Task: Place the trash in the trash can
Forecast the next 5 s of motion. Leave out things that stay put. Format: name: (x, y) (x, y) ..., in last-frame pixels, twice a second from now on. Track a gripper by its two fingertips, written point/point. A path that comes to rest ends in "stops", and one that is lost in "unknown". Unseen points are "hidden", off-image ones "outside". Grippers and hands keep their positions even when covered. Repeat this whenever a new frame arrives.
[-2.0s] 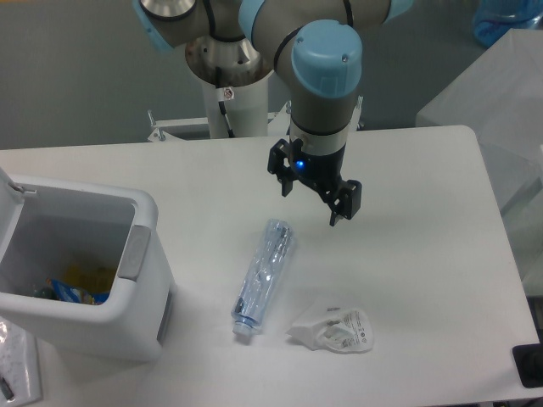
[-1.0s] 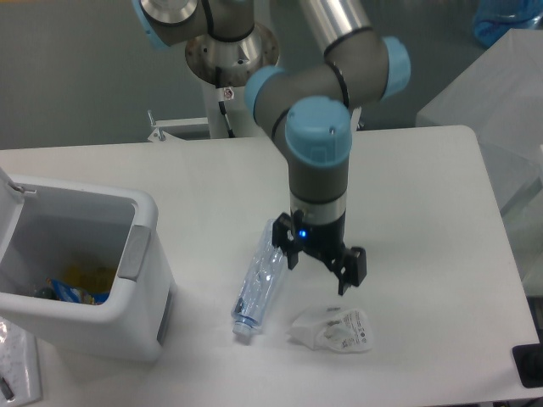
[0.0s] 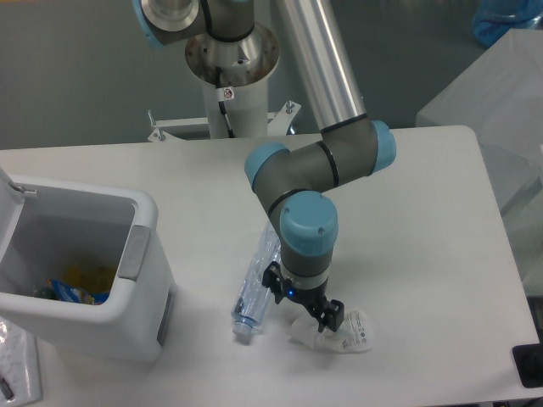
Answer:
crumpled white plastic wrapper: (333, 329) (333, 329) (331, 318) (317, 323) (268, 336) (187, 304) (95, 251) (51, 239) (74, 272) (85, 267) (85, 267)
gripper: (321, 328)/(281, 302) (313, 333)/(297, 322) (299, 327)/(299, 327) (293, 332)/(293, 332) (256, 343)/(256, 343) (182, 300)/(182, 300) (80, 225)/(80, 225) (33, 218)/(32, 216) (57, 244)/(13, 181) (69, 245)/(22, 182) (184, 286)/(124, 238)

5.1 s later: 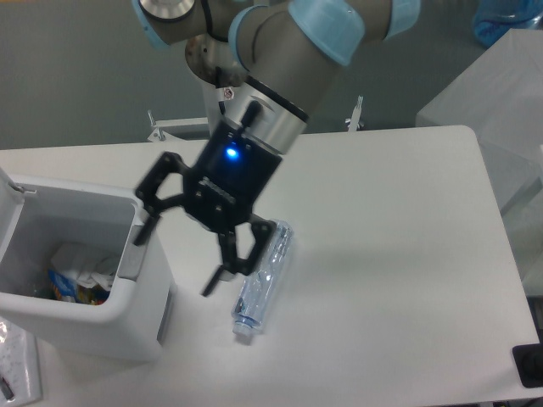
gripper: (206, 291)/(145, 246) (283, 327)/(223, 291) (321, 337)/(265, 309) (317, 331)/(261, 312) (275, 346)/(225, 325) (274, 336)/(228, 316) (261, 334)/(217, 315) (257, 335)/(217, 319) (253, 333)/(225, 323) (242, 331)/(236, 328) (236, 334)/(236, 334)

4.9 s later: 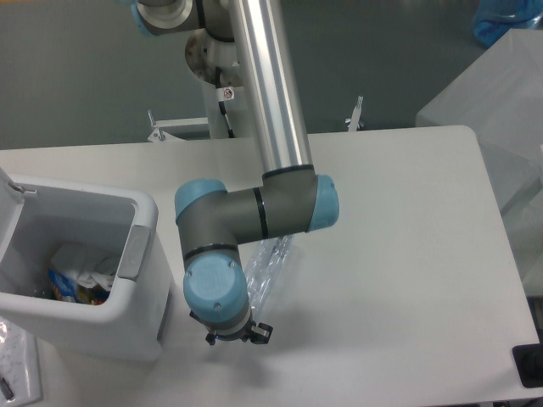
clear plastic bottle: (260, 282) (255, 293) (246, 301) (213, 279) (163, 226) (97, 211) (53, 226) (59, 250) (70, 273) (98, 281) (106, 282)
gripper: (237, 334)/(237, 334) (230, 354)/(230, 354) (237, 347)/(237, 347) (210, 305)/(210, 305) (149, 225)/(149, 225) (57, 206)/(57, 206) outside outside (24, 281)/outside (73, 280)/(24, 219) (199, 289)/(138, 242)

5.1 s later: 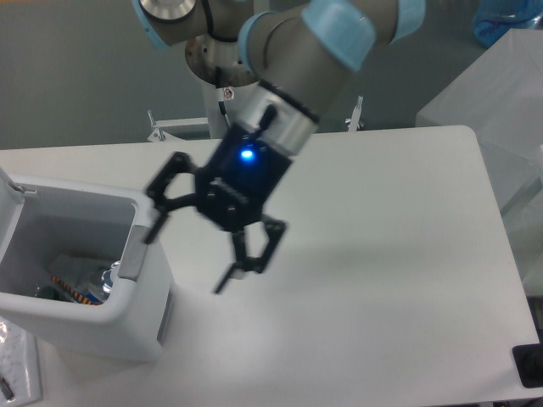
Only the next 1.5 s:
gripper: (215, 290)/(153, 245) (342, 284)/(278, 260) (398, 264)/(337, 245) (406, 233)/(351, 208)

